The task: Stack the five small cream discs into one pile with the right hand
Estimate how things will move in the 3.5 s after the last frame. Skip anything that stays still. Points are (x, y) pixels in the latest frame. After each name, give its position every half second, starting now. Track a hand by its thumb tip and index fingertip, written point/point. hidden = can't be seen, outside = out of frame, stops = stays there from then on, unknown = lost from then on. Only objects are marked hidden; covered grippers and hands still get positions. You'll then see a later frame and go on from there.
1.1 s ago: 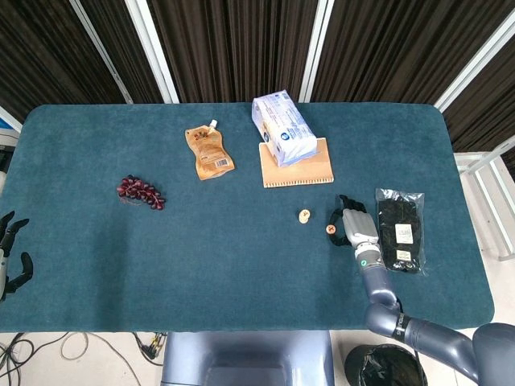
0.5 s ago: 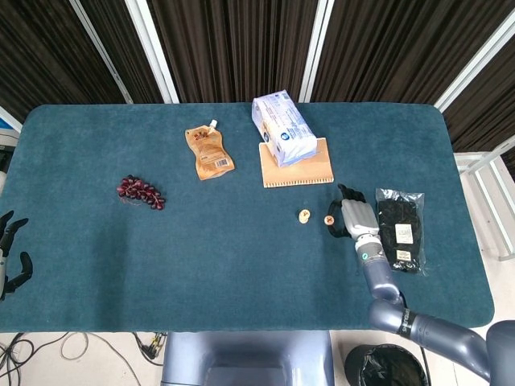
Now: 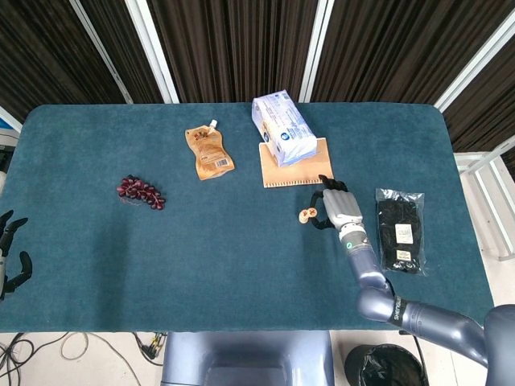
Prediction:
right robot hand: (312, 218)/(311, 207) (307, 219)/(307, 208) (307, 219)/(306, 208) (306, 219)/(305, 208) (307, 218)/(306, 207) (308, 217)/(306, 200) (357, 244)/(359, 208) (404, 274)/(407, 231)

